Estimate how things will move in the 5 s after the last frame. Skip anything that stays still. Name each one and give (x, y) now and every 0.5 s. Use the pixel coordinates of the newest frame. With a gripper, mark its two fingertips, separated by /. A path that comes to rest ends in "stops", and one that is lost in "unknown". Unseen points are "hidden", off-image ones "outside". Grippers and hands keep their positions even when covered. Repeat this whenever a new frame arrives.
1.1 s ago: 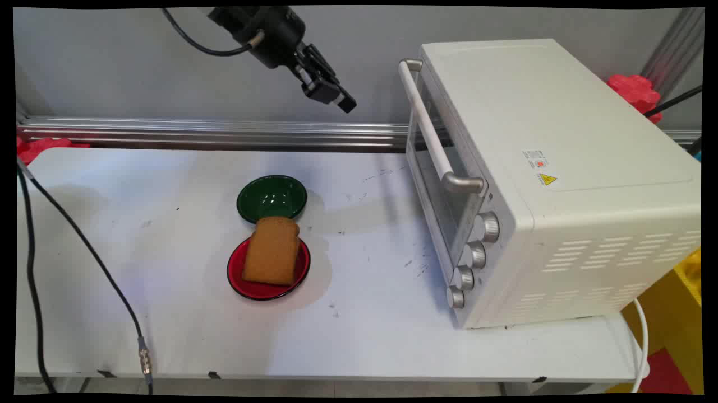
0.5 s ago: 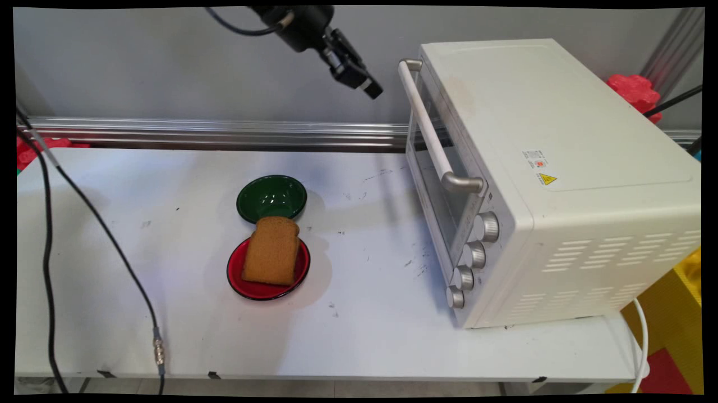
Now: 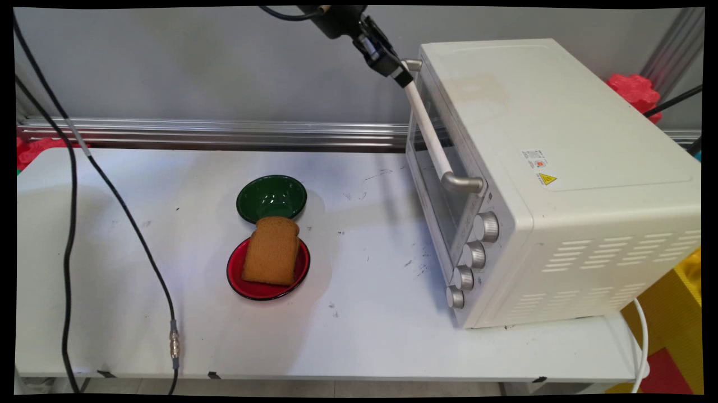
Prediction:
toaster oven door: (440, 165) (440, 165) (440, 165) (439, 165) (437, 165) (434, 165) (420, 169) (406, 173) (394, 180) (386, 185) (379, 191)
robot gripper: (407, 83)/(402, 75) (422, 94)/(417, 86) (432, 103)/(426, 95) (432, 109)/(427, 101) (432, 114)/(428, 107) (427, 121)/(424, 114) (404, 130)/(400, 123) (380, 141)/(377, 134) (357, 152)/(355, 146) (344, 165)/(342, 158) (333, 177)/(332, 170)

